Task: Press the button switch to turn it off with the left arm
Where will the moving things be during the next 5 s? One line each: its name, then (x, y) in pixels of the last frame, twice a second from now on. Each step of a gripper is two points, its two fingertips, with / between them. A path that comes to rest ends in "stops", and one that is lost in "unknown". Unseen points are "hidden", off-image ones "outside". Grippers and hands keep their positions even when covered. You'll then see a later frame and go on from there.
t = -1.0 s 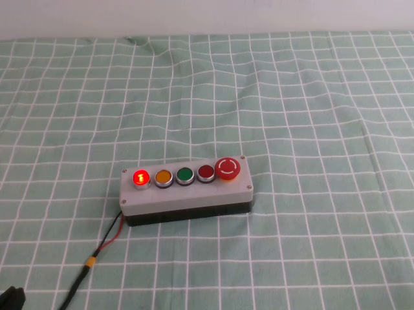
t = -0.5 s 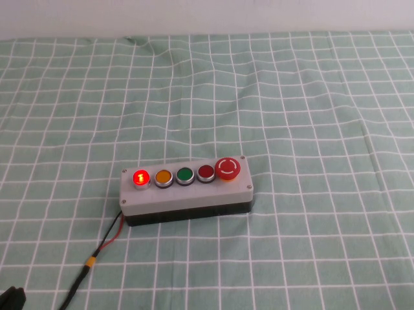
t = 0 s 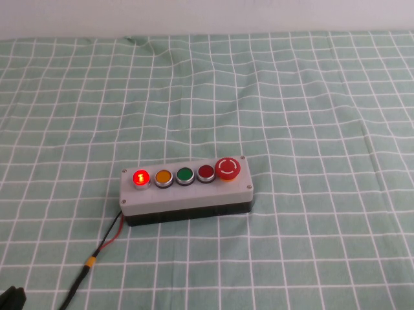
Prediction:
left gripper: (13, 287)/(21, 289) outside outside outside outside (124, 156)/(120, 158) (136, 170)/(132, 172) (143, 173)/(139, 175) (139, 160)/(135, 161) outside outside

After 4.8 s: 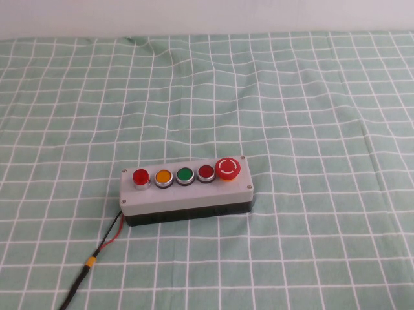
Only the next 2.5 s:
left gripper: outside outside outside (16, 280)/(25, 281) (20, 289)/(28, 291) (20, 289)/(28, 291)

